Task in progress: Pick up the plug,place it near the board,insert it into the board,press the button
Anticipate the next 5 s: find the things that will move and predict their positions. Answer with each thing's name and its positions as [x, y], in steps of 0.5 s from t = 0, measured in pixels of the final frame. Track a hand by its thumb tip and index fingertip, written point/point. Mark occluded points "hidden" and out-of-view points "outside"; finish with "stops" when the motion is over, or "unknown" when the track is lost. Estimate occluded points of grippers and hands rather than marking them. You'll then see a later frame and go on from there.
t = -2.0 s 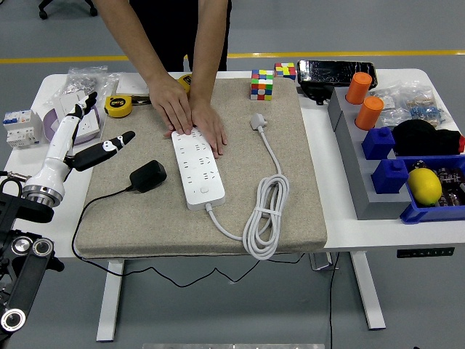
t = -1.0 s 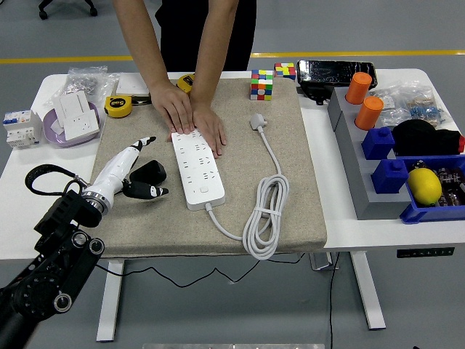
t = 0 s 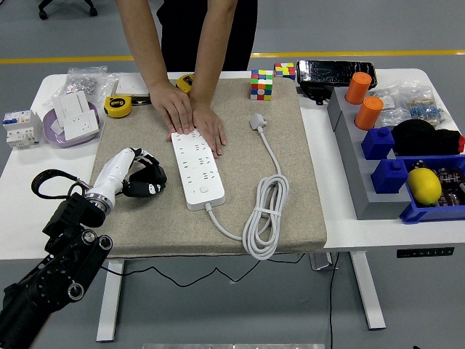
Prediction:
black power adapter plug: [147, 178] [157, 165] [168, 159] [172, 160] [173, 162] stops
white and black robot hand: [163, 186]/[158, 163] [173, 173]/[168, 149] [184, 168]/[181, 143] [187, 169]/[186, 146] [187, 172]/[186, 148] [189, 173]/[188, 150] [192, 173]/[191, 145] [207, 171]/[195, 127] [201, 135]/[183, 116] [211, 156]/[193, 134] [211, 164]/[193, 141]

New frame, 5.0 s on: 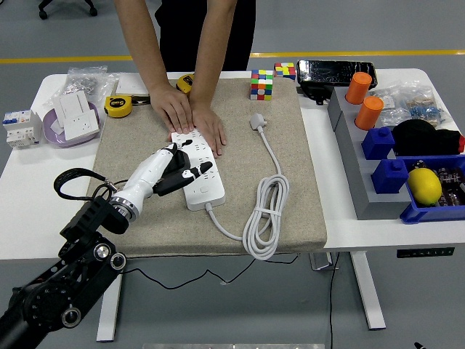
white and black robot hand: [211, 164]/[193, 141] [206, 161]/[185, 136] [209, 174]/[189, 151] [217, 173]/[197, 149] [225, 172]/[205, 148] [225, 172]/[206, 149] [229, 159]/[209, 132] [226, 180]/[209, 145] [202, 199]/[207, 182] [196, 200]/[205, 189] [194, 201]/[204, 190]

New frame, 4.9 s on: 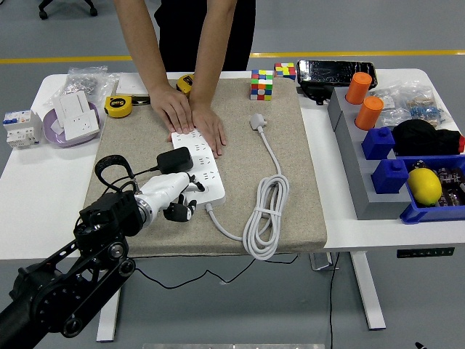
white and black robot hand: [194, 201]/[203, 190] [196, 201]/[205, 190] [199, 199]/[207, 188] [196, 198]/[205, 188] [194, 199]/[204, 189] [195, 186]/[205, 177] [197, 149]/[191, 136] [192, 134]/[166, 100] [209, 166]/[186, 116] [208, 182]/[204, 148] [202, 190]/[211, 171]

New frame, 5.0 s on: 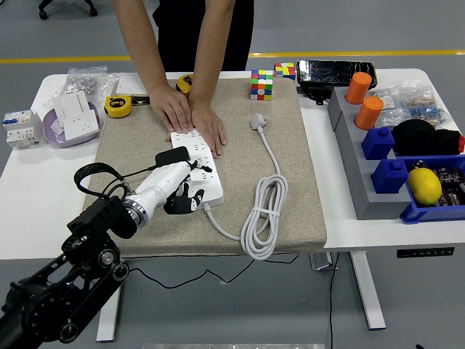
white and black robot hand: [202, 190]/[211, 171] [198, 203]/[207, 185] [195, 204]/[204, 187] [194, 207]/[204, 189] [198, 174]/[203, 157] [200, 154]/[193, 130] [202, 168]/[185, 126] [200, 175]/[183, 135] [191, 173]/[175, 144] [185, 170]/[169, 148] [186, 168]/[170, 147]

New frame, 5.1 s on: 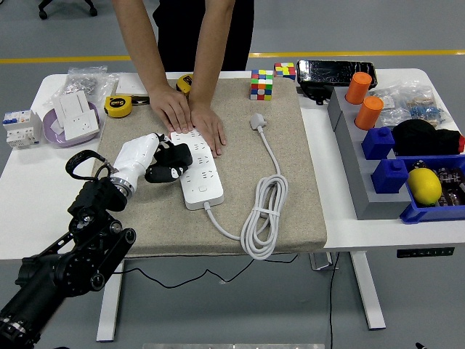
black power adapter plug: [174, 158] [167, 147] [143, 151] [145, 165] [144, 172] stops
white and black robot hand: [186, 168]/[170, 146] [180, 157]/[163, 134] [157, 160]/[139, 138] [159, 173]/[143, 153] [164, 161]/[146, 146] [139, 128]/[129, 127] [91, 110]/[111, 113] [72, 114]/[96, 117] [78, 118]/[98, 121] [66, 121]/[79, 121] [66, 114]/[78, 113]
human hand on the left: [190, 122]/[187, 133] [190, 122]/[187, 133] [188, 107]/[186, 117] [174, 31]/[177, 38] outside outside outside outside outside outside outside
human hand on the right: [166, 140]/[215, 157] [166, 140]/[215, 157] [166, 140]/[215, 157] [166, 140]/[215, 157] [171, 86]/[206, 121] outside outside outside outside outside outside

